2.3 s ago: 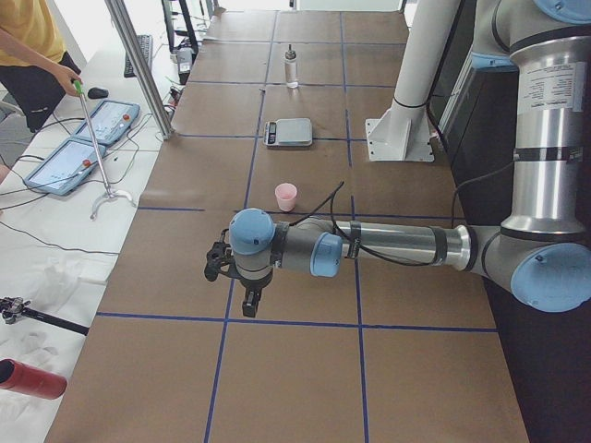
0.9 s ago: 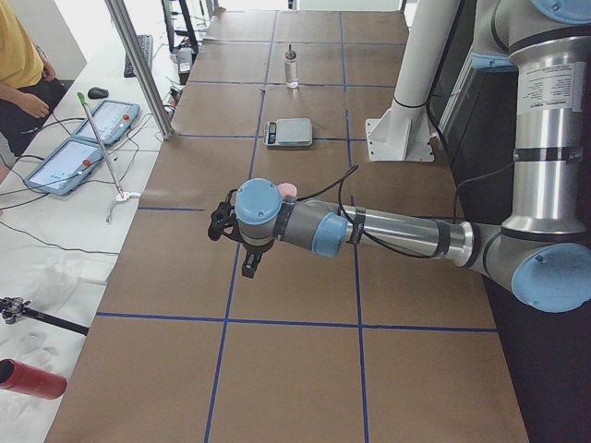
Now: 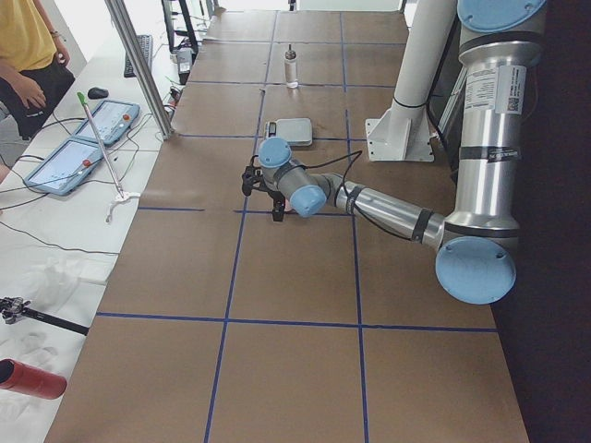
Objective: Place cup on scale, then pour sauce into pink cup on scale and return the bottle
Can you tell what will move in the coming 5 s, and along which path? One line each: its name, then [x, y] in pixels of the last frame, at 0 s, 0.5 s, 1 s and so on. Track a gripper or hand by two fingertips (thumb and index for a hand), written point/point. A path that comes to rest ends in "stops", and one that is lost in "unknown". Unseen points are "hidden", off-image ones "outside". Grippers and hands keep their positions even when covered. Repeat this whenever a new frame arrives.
pink cup: [286, 197] [286, 197] [286, 197] [286, 196] [282, 157] [280, 121] [291, 113] [293, 118] stops
hand on the left: [42, 96]/[43, 107] [41, 106]/[44, 115] [40, 116]/[44, 123] [39, 126]/[44, 130] [36, 129]/[41, 133] [34, 131]/[38, 135] [36, 128]/[41, 132] outside outside outside outside
hand on the right: [59, 59]/[63, 66] [45, 70]/[49, 76] [32, 81]/[36, 87] [18, 91]/[23, 98] outside outside outside outside outside outside outside
robot's left gripper: [281, 217]/[285, 193] [287, 205]/[289, 183] [289, 209]/[290, 191] [288, 206]/[289, 196] [286, 186]/[286, 185] [284, 126]/[284, 125] [299, 119]/[298, 119] [300, 121]/[299, 120] [296, 123]/[295, 120] [294, 116]/[293, 107] [283, 111]/[284, 98]
robot's right gripper: [293, 11]/[292, 4] [294, 11]/[293, 5] [295, 11]/[293, 5] [295, 11]/[293, 5] [295, 12]/[294, 5] [295, 11]/[293, 5] [295, 11]/[294, 5] [296, 12]/[294, 6] [297, 12]/[295, 6] [297, 13]/[295, 7] [295, 23]/[293, 18]

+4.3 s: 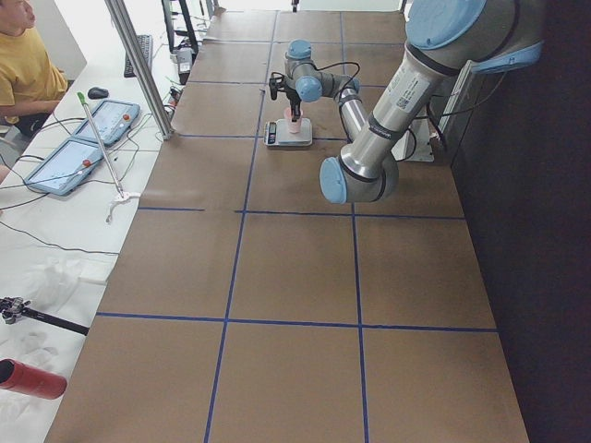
hand on the left: outside outside outside [18, 125]/[23, 134] [18, 125]/[23, 134] [19, 124]/[22, 134] [21, 124]/[24, 133] [27, 124]/[30, 133] [34, 125]/[37, 132] [42, 124]/[44, 131] [52, 107]/[56, 114]
robot's left gripper: [296, 120]/[295, 115] [286, 111]/[286, 98] [281, 114]/[283, 101] [279, 114]/[280, 101] [266, 122]/[270, 109] [257, 142]/[263, 128] stops
robot's right gripper: [297, 12]/[295, 6] [296, 17]/[294, 12] [298, 31]/[297, 29] [310, 43]/[307, 41] [318, 67]/[315, 62] [314, 71]/[312, 63] [307, 67]/[307, 59] [304, 69]/[304, 60] [302, 74]/[301, 64] stops

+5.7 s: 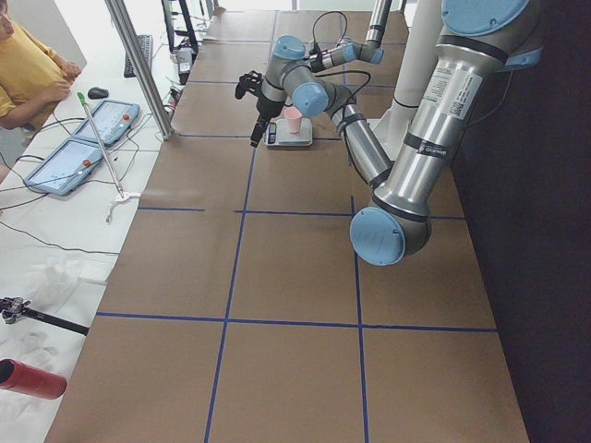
robot's left gripper: [255, 146]/[264, 129] [255, 146]/[264, 129] [255, 145]/[264, 128] [255, 146]/[264, 130] [255, 148]/[263, 131] [254, 149]/[263, 132] [255, 151]/[263, 134] [256, 156]/[264, 139] stops
robot's right gripper: [292, 79]/[293, 67] [292, 79]/[292, 68] [291, 80]/[292, 70] [291, 80]/[291, 70] [288, 76]/[288, 69] [286, 69]/[285, 61] [285, 73]/[284, 63] [288, 81]/[286, 68] [286, 83]/[284, 68] stops

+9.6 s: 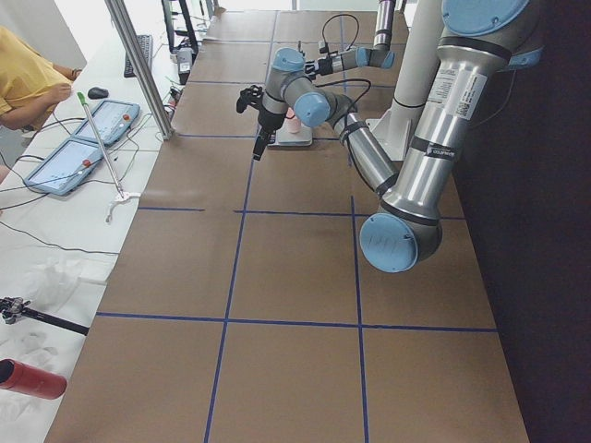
hand on the left: [67, 85]/[72, 90] [67, 85]/[72, 90] [67, 85]/[72, 90] [67, 85]/[72, 90] [61, 79]/[65, 84] [31, 54]/[34, 53] [2, 30]/[4, 23] [2, 31]/[4, 25] [2, 33]/[4, 26] [15, 44]/[19, 41] [35, 62]/[42, 64]
robot's left gripper: [258, 159]/[266, 142] [258, 158]/[266, 142] [258, 156]/[267, 140] [259, 155]/[268, 139] [259, 155]/[268, 138] [259, 155]/[267, 138] [259, 155]/[268, 137] [259, 156]/[268, 139] [260, 166]/[270, 150] [245, 194]/[259, 175] [219, 238]/[237, 214]
robot's right gripper: [295, 76]/[295, 69] [297, 72]/[298, 66] [297, 78]/[297, 72] [296, 80]/[297, 74] [298, 81]/[299, 71] [307, 84]/[306, 74] [319, 84]/[317, 74] [321, 61]/[317, 54] [308, 51]/[305, 43] [281, 41]/[280, 33] [278, 20]/[277, 14]

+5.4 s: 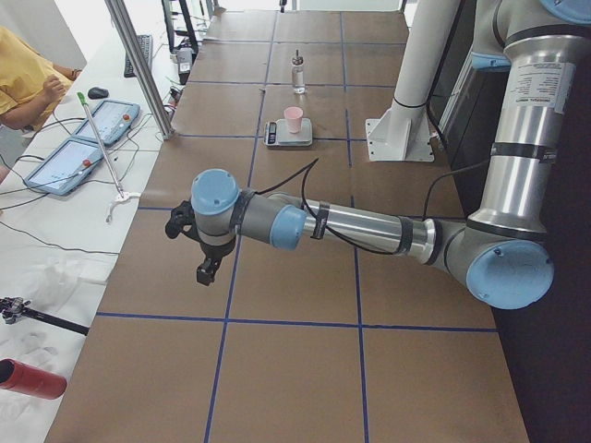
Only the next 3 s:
hand on the left: [52, 77]/[61, 82] [57, 80]/[65, 86] [62, 83]/[68, 89] [66, 86]/[72, 92] stops
hand on the right: [77, 74]/[83, 71] [58, 59]/[61, 54] [39, 44]/[39, 37] [20, 29]/[17, 20] [5, 23]/[2, 12] [38, 35]/[39, 26] [74, 49]/[78, 40]
robot's left gripper: [212, 277]/[229, 248] [223, 322]/[235, 288] [246, 326]/[256, 292] [245, 317]/[256, 283] [255, 323]/[264, 289] [253, 321]/[263, 287] [252, 314]/[263, 280]
robot's right gripper: [284, 13]/[283, 7] [293, 7]/outside [303, 7]/outside stops

